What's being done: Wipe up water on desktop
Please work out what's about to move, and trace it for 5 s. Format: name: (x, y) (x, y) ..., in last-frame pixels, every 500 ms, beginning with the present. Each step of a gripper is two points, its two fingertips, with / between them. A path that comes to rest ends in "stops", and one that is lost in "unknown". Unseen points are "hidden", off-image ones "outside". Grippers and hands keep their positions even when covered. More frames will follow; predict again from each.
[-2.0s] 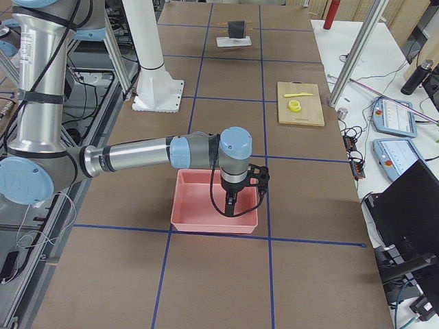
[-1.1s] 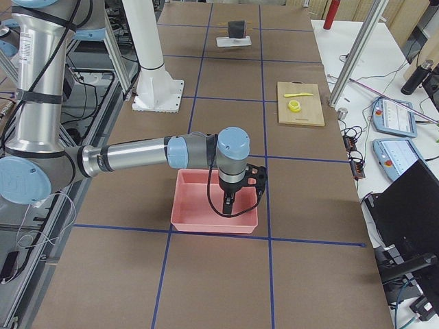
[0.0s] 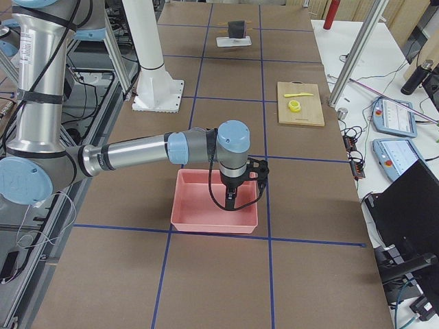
dark gray cloth: (237, 29) (237, 29) (237, 29) (237, 29) (237, 29) (237, 29) (241, 31) (247, 32) (248, 39) (246, 50) (243, 62)
robot's left gripper: outside outside/(242, 0) (239, 10)/(242, 15) (237, 17)/(240, 22) (237, 20)/(239, 24) (237, 22)/(238, 23) (237, 22)/(237, 22) (245, 21)/(245, 21) (251, 32)/(252, 32) (248, 45)/(248, 45) (246, 54)/(246, 54)
robot's right gripper: (234, 184)/(231, 206) (236, 180)/(234, 203) (236, 173)/(237, 194) (238, 168)/(239, 189) (238, 166)/(239, 187) (237, 167)/(238, 187) (239, 163)/(240, 184) (248, 133)/(249, 152) (243, 97)/(246, 112) (234, 71)/(240, 83) (224, 61)/(232, 72)

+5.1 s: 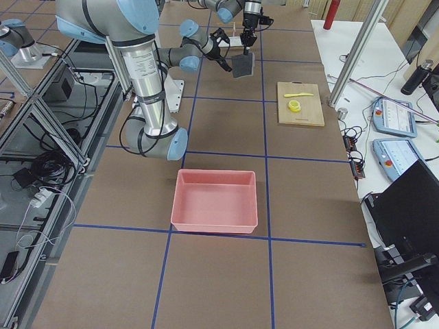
dark gray cloth: (243, 65) (239, 63) (236, 61) (231, 66) (225, 78) (219, 90) (215, 105) (212, 122) (213, 116) (214, 109) (213, 127)
robot's left gripper: (245, 56)/(245, 56) (241, 56)/(241, 56) (236, 52)/(236, 52) (235, 51)/(235, 51) (236, 52)/(236, 52) (250, 40)/(258, 40) (262, 31)/(273, 30) (263, 32)/(274, 32) (267, 23)/(277, 24) (271, 16)/(280, 16) (271, 12)/(280, 12)
robot's right gripper: (223, 61)/(231, 71) (222, 57)/(230, 66) (224, 56)/(231, 66) (225, 57)/(231, 65) (227, 61)/(228, 62) (220, 84)/(221, 85) (208, 104)/(208, 104) (207, 122)/(207, 123) (209, 128)/(209, 129) (210, 105)/(210, 106) (209, 130)/(209, 130)

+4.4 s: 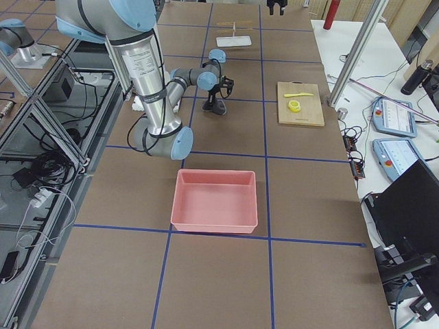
dark gray cloth: (215, 107) (213, 125) (212, 136) (213, 134) (214, 132) (215, 145) (216, 179) (209, 201) (207, 210) stops
robot's left gripper: (271, 16)/(280, 17) (271, 12)/(280, 13) (273, 7)/(281, 8) (270, 1)/(273, 4) outside/(266, 4) outside/(265, 4) outside/(264, 4) outside/(264, 4) outside/(264, 4) outside/(257, 2) outside/(247, 4)
robot's right gripper: (210, 106)/(210, 107) (210, 125)/(209, 126) (207, 134)/(207, 135) (205, 106)/(205, 107) (208, 118)/(207, 119) (216, 136)/(215, 137) (212, 175)/(212, 176) (208, 191)/(208, 196) (213, 183)/(212, 201) (229, 175)/(229, 196) (239, 180)/(239, 200)

